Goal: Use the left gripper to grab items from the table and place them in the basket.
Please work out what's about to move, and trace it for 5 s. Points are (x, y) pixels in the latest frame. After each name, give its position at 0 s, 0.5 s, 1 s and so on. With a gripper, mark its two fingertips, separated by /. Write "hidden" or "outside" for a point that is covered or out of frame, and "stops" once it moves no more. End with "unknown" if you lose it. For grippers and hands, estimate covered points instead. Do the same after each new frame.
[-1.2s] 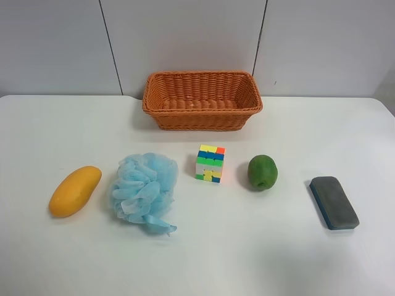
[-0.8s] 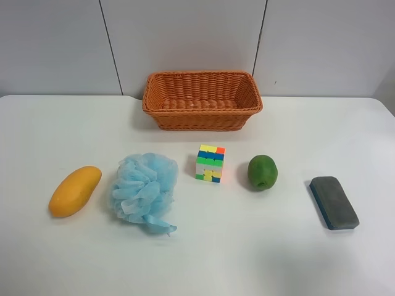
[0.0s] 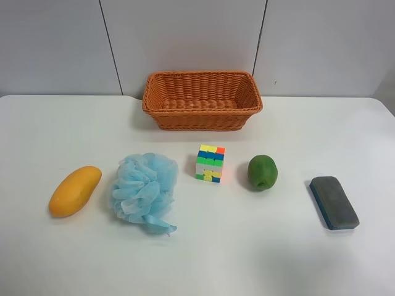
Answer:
blue mesh bath sponge: (144, 190) (144, 190) (144, 190) (144, 189) (144, 176) (147, 94) (176, 65) (203, 71) (206, 82) (208, 90) (208, 91)
black robot gripper: outside (109, 137)/(114, 126) (128, 163)/(140, 160) (145, 186)/(159, 186) (148, 178)/(160, 176) (150, 101)/(162, 98) (179, 74)/(189, 72) (205, 81)/(215, 80) (206, 91)/(220, 89) (205, 94)/(219, 94) outside

